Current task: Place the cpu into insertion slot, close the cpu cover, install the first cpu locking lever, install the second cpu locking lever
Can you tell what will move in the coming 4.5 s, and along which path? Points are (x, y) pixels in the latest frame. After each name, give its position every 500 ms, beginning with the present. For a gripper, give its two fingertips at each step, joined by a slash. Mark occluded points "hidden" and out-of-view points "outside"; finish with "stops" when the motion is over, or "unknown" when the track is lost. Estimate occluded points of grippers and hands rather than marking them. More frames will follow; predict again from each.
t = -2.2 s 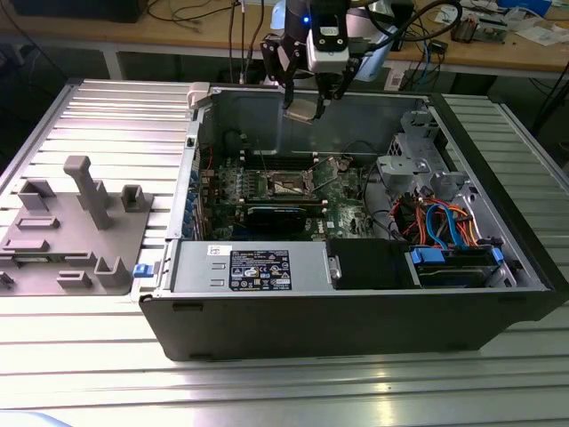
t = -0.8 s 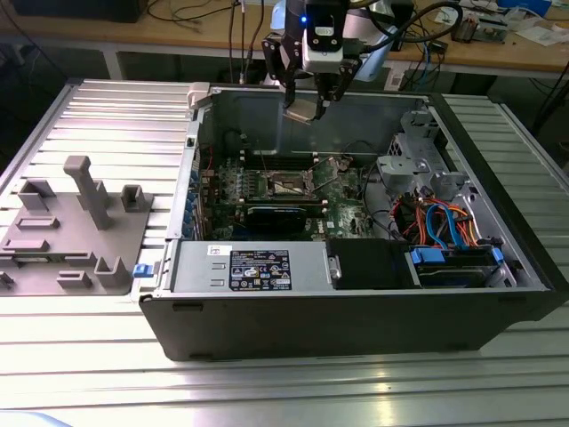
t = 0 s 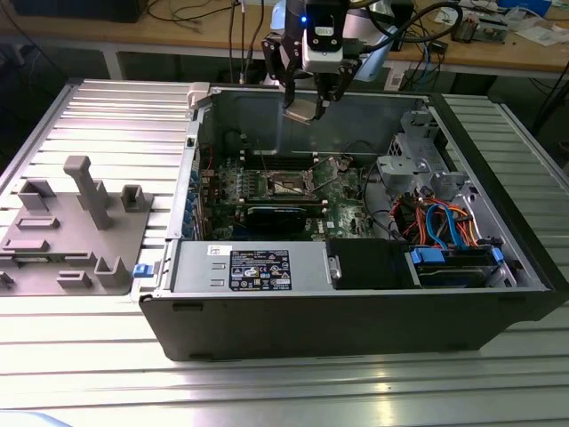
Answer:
black robot gripper: (285, 109)/(317, 118) (286, 109)/(317, 119) (287, 109)/(317, 121) (287, 109)/(317, 122) (289, 110)/(317, 123) (291, 110)/(317, 125) (292, 111)/(317, 127) (294, 111)/(318, 128) stops

